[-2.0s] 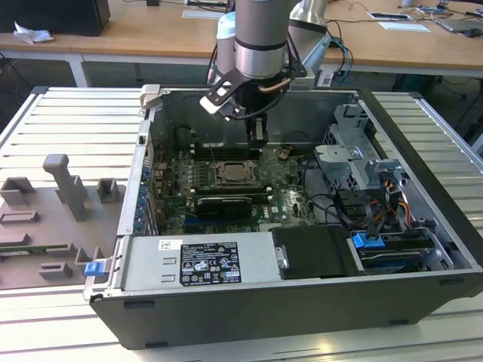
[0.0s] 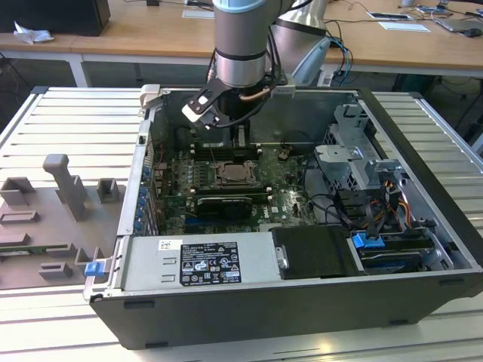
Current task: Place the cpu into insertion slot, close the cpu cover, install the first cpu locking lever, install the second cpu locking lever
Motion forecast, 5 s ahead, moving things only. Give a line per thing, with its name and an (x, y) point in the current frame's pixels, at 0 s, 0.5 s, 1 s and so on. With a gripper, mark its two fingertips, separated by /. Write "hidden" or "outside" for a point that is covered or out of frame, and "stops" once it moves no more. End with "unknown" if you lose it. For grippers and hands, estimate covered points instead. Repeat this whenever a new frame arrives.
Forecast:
gripper: (239, 163)/(239, 163) (238, 163)/(238, 163) (238, 162)/(238, 162) (238, 157)/(238, 157) (239, 149)/(239, 149) stops

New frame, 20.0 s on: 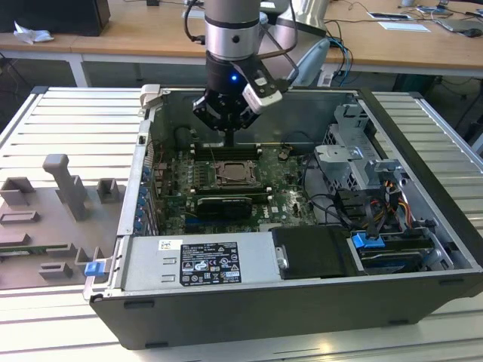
gripper: (231, 147)/(230, 147) (215, 149)/(215, 149) (208, 149)/(208, 149) (202, 148)/(202, 148) (201, 146)/(201, 146) (201, 146)/(201, 146) (201, 145)/(201, 145) (202, 144)/(202, 144) (208, 144)/(207, 144) (213, 144)/(213, 144) (215, 144)/(214, 144)

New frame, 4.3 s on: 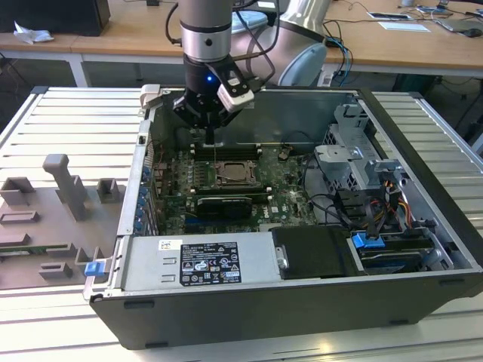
metal CPU locking lever: (215, 149) (219, 151) (224, 152) (228, 154) stops
gripper: (211, 144)/(211, 144) (214, 144)/(214, 144) (215, 144)/(214, 144) (215, 144)/(215, 144) (216, 144)/(216, 144) (217, 145)/(217, 145) (218, 145)/(218, 145) (219, 144)/(219, 144) (221, 146)/(220, 146) stops

